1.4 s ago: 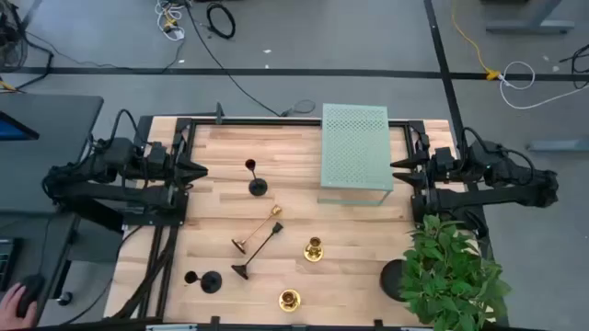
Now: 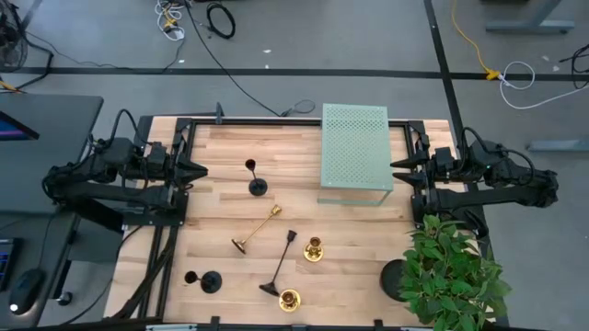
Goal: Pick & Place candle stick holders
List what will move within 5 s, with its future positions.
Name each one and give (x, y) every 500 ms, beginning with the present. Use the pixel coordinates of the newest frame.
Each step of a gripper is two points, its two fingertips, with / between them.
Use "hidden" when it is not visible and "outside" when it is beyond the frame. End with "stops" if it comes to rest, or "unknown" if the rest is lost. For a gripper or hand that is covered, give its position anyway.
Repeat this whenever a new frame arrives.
black candlestick holder: (256, 180) (256, 180) (256, 180) (256, 180) (256, 180) (256, 180) (256, 180) (256, 180) (254, 178) (257, 174) (278, 158)
tall black candlestick holder: (279, 265) (276, 263) (273, 262) (269, 260) (259, 254) (259, 254) (266, 258) (275, 263) (279, 265) (277, 264) (269, 260)
robot's left gripper: (212, 171)/(212, 173) (212, 170)/(211, 172) (222, 161)/(222, 163) (241, 163)/(242, 165) (238, 171)/(239, 173) (241, 168)/(247, 179) (251, 164)/(257, 176) (256, 164)/(262, 175) (258, 168)/(261, 173) (264, 169)/(264, 170) (282, 148)/(282, 149)
robot's right gripper: (390, 174)/(389, 166) (390, 174)/(389, 166) (391, 174)/(390, 165) (391, 174)/(390, 165) (391, 173)/(390, 165) (391, 174)/(389, 166) (390, 175)/(389, 167) (390, 175)/(389, 167) (390, 175)/(389, 167) (389, 175)/(388, 168) (376, 167)/(377, 160)

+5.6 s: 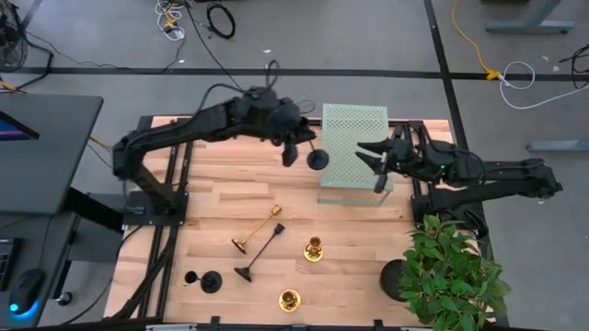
black candlestick holder: (314, 147) (325, 149) (331, 150) (331, 150) (331, 150) (338, 147) (358, 138) (380, 120) (388, 103) (385, 96) (383, 96)
tall black candlestick holder: (259, 254) (262, 256) (269, 260) (276, 263) (278, 265) (274, 263) (266, 259) (259, 254) (260, 255) (268, 259) (276, 263)
robot's left gripper: (319, 137)/(319, 137) (337, 142)/(337, 142) (337, 141)/(337, 142) (337, 141)/(337, 142) (337, 140)/(337, 142) (336, 133)/(337, 139) stops
robot's right gripper: (354, 151)/(357, 144) (337, 149)/(340, 142) (328, 151)/(331, 144) (327, 148)/(328, 145) (327, 146)/(327, 146) (332, 142)/(333, 142) (356, 132)/(356, 132) (381, 113)/(381, 113) (386, 99)/(386, 99) (385, 89)/(385, 89) (381, 89)/(381, 89)

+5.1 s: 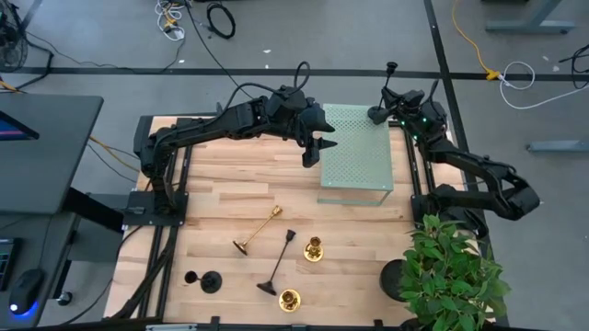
tall black candlestick holder: (277, 264) (275, 263) (268, 260) (261, 255) (260, 255) (267, 259) (274, 263) (276, 263) (269, 260) (262, 256) (260, 255)
robot's left gripper: (335, 131)/(336, 144) (335, 131)/(336, 144) (335, 131)/(336, 144) (335, 131)/(336, 144) (335, 131)/(336, 144) (334, 132)/(335, 144) (321, 145)/(321, 157) (306, 169)/(305, 181) (286, 180)/(286, 188) (258, 202)/(260, 209) (250, 217)/(254, 222)
robot's right gripper: (380, 90)/(380, 90) (378, 92)/(378, 92) (377, 95)/(377, 95) (377, 101)/(379, 100) (377, 104)/(386, 98) (377, 117)/(386, 109) (372, 141)/(376, 131) (366, 169)/(365, 157) (358, 190)/(355, 176) (349, 201)/(346, 187) (346, 203)/(344, 189)

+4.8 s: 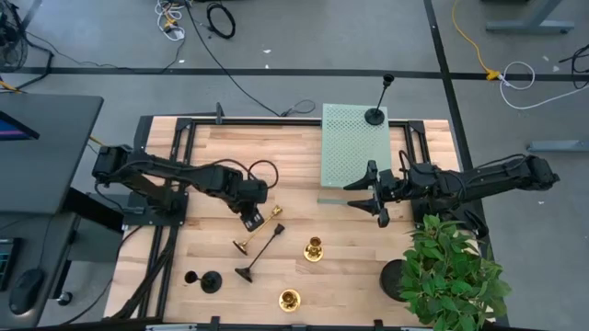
tall gold candlestick holder: (257, 230) (257, 230) (264, 236) (274, 244) (283, 248) (293, 253) (293, 253) (291, 253) (289, 253) (288, 252) (286, 247)
tall black candlestick holder: (259, 254) (261, 256) (270, 260) (276, 263) (284, 267) (291, 269) (291, 269) (290, 269) (289, 269) (288, 268) (285, 264)
robot's left gripper: (249, 211)/(253, 217) (249, 224)/(254, 230) (251, 229)/(256, 234) (266, 239)/(272, 243) (274, 245)/(279, 250) (277, 245)/(282, 250) (285, 251)/(290, 255) (285, 253)/(289, 257) (286, 256)/(291, 261) (286, 259)/(287, 260) (287, 256)/(288, 257)

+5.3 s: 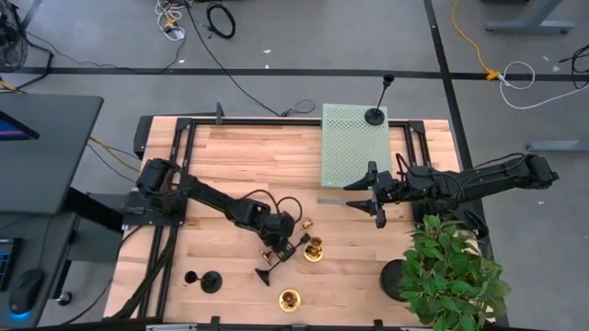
tall gold candlestick holder: (285, 241) (283, 210) (290, 172) (299, 138) (304, 120) (315, 112) (327, 103) (332, 99) (336, 96) (340, 94) (343, 92)
tall black candlestick holder: (282, 259) (274, 250) (273, 248) (279, 256) (285, 264) (282, 261) (279, 257) (278, 255) (276, 254) (279, 257) (284, 263)
robot's left gripper: (285, 248)/(285, 248) (283, 213)/(283, 213) (291, 178)/(291, 178) (303, 146)/(303, 146) (310, 124)/(310, 124) (317, 112)/(317, 112) (335, 107)/(335, 107) (341, 103)/(341, 103) (344, 99)/(344, 99) (345, 98)/(345, 99) (350, 97)/(350, 97)

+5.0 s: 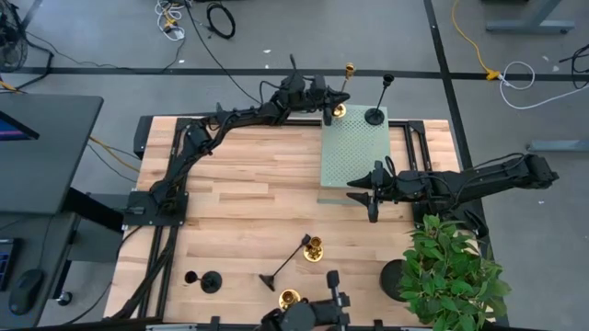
robot's left gripper: (350, 97)/(350, 97) (351, 98)/(352, 98) (351, 99)/(351, 99) (351, 100)/(351, 101) (350, 100)/(351, 102) (349, 101)/(351, 106) (343, 103)/(345, 109) (329, 108)/(331, 115) (316, 145)/(316, 152) (291, 188)/(292, 196) (274, 228)/(279, 234)

